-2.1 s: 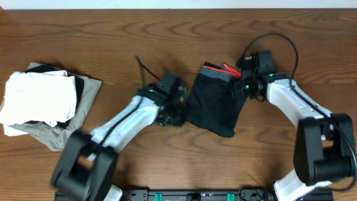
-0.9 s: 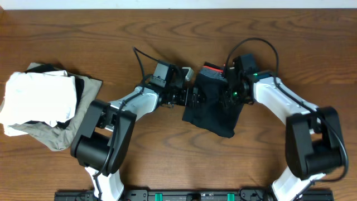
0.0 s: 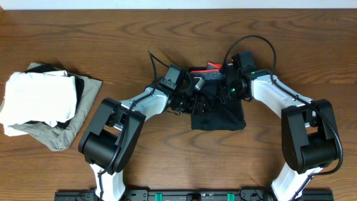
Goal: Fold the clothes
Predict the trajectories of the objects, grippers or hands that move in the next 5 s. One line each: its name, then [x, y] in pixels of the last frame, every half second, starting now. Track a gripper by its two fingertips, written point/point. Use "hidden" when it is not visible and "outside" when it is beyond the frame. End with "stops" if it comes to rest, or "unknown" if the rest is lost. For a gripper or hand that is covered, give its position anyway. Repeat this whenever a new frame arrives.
dark underwear with red waistband: [216, 99] [216, 99] [204, 105] [144, 92] [116, 84] [89, 75] [72, 62] [64, 48] [39, 52] [22, 58] [10, 73]
robot's left gripper: [200, 110]/[212, 112] [201, 110]/[206, 110] [185, 114]/[186, 114] [125, 94]/[126, 94] [93, 69]/[94, 68] [67, 65]/[68, 65] [56, 54]/[57, 54] [52, 32]/[54, 32] [15, 43]/[16, 42] outside outside
robot's right gripper: [217, 98]/[228, 96] [217, 98]/[228, 96] [225, 101]/[236, 100] [250, 75]/[264, 74] [251, 80]/[265, 78] [251, 80]/[265, 79] [252, 84]/[267, 82] [252, 84]/[267, 82] [253, 85]/[269, 84] stops

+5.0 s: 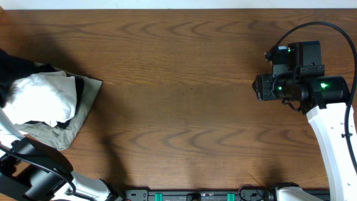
dark underwear with red waistband: [10, 73] [21, 76] [28, 73] [38, 74] [45, 64] [104, 45] [164, 45] [171, 47] [174, 49] [172, 47] [176, 48]
robot's left gripper: outside [12, 67]/[12, 66] [25, 60]/[25, 59] [40, 68]/[40, 67] [39, 50]/[39, 49] [93, 25]/[93, 25] [167, 33]/[167, 33] [175, 33]/[175, 33] [176, 33]/[176, 33] [174, 31]/[174, 30] [179, 31]/[179, 31]
robot's right gripper: [254, 85]/[270, 84] [254, 85]/[270, 83] [254, 84]/[270, 83] [253, 84]/[270, 82] [235, 89]/[250, 82] [229, 84]/[244, 77] [226, 88]/[244, 81] [198, 93]/[214, 80] [197, 82]/[222, 67] [191, 78]/[218, 64] [185, 73]/[213, 59]

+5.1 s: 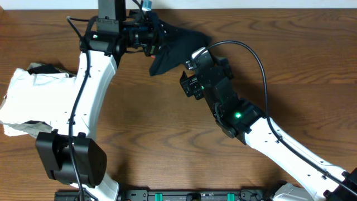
dark underwear with red waistband: [177, 48] [185, 49] [185, 50] [199, 63] [222, 90] [217, 88] [227, 85] [226, 80] [231, 70] [243, 65] [221, 60]
robot's left gripper: [181, 32]/[182, 32] [186, 35]/[186, 34] [185, 34]/[185, 34] [181, 40]/[183, 38] [177, 60]/[185, 52] [188, 81]/[199, 75] [182, 80]/[197, 88] [186, 80]/[200, 88] [198, 71]/[214, 80] [211, 82]/[227, 93] [212, 81]/[229, 91]
robot's right gripper: [185, 72]/[213, 58] [205, 61]/[222, 55] [218, 54]/[219, 53] [231, 54]/[232, 54] [231, 59]/[232, 59] [233, 60]/[235, 60] [235, 61]/[237, 61] [244, 54]/[246, 54] [243, 41]/[245, 41] [249, 36]/[251, 36] [244, 35]/[247, 35]

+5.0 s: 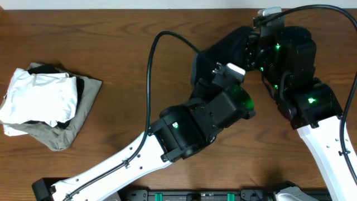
dark underwear with red waistband: [221, 60] [234, 66] [231, 68] [230, 69] [229, 68] [225, 68] [224, 70] [223, 70] [193, 61] [143, 60] [108, 65]
robot's left gripper: [212, 81]/[229, 91] [185, 80]/[219, 89] [201, 83]/[232, 93] [206, 76]/[238, 87] [210, 73]/[243, 84] [216, 74]/[247, 85] [211, 67]/[237, 74] [222, 67]/[222, 67] [191, 53]/[192, 53] [135, 44]/[136, 44] [79, 53]/[79, 53]
robot's right gripper: [244, 35]/[247, 35] [247, 37]/[249, 36] [247, 39]/[250, 38] [247, 40]/[250, 39] [243, 41]/[246, 40] [238, 42]/[240, 42] [229, 46]/[231, 46] [227, 45]/[236, 42] [236, 44]/[273, 34] [237, 50]/[273, 40] [237, 52]/[273, 42]

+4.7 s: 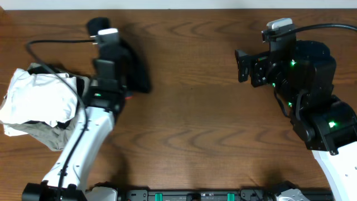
dark underwear with red waistband: [123, 63] [98, 67] [73, 71] [64, 74] [52, 80] [47, 88] [49, 94] [51, 95] [52, 97] stops
robot's left gripper: [110, 47]/[111, 47] [66, 60]/[66, 60] [48, 58]/[49, 57] [40, 59]/[41, 59] [20, 69]/[20, 68] [12, 86]/[13, 85] outside/[6, 94] outside [35, 78]/[38, 74] [37, 97]/[38, 91] [23, 74]/[31, 64]
robot's right gripper: [237, 51]/[273, 41] [237, 52]/[274, 43] [238, 54]/[275, 44] [239, 54]/[275, 44] [242, 53]/[279, 44] [242, 55]/[279, 45] [242, 55]/[279, 45] [243, 55]/[280, 45] [243, 58]/[280, 48] [243, 61]/[279, 52] [243, 61]/[279, 52]

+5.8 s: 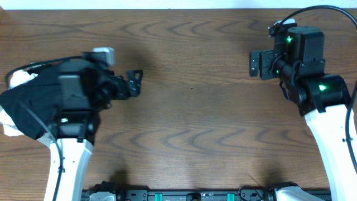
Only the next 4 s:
robot's left gripper: [114, 71]/[141, 72] [113, 85]/[144, 87] [93, 108]/[128, 110] [96, 114]/[130, 115] stops
robot's right gripper: [251, 55]/[285, 51] [251, 60]/[283, 57] [273, 84]/[311, 84] [267, 135]/[301, 135] [269, 134]/[303, 134] [264, 125]/[296, 124] [259, 111]/[290, 109] [253, 114]/[283, 110] [253, 115]/[283, 110]

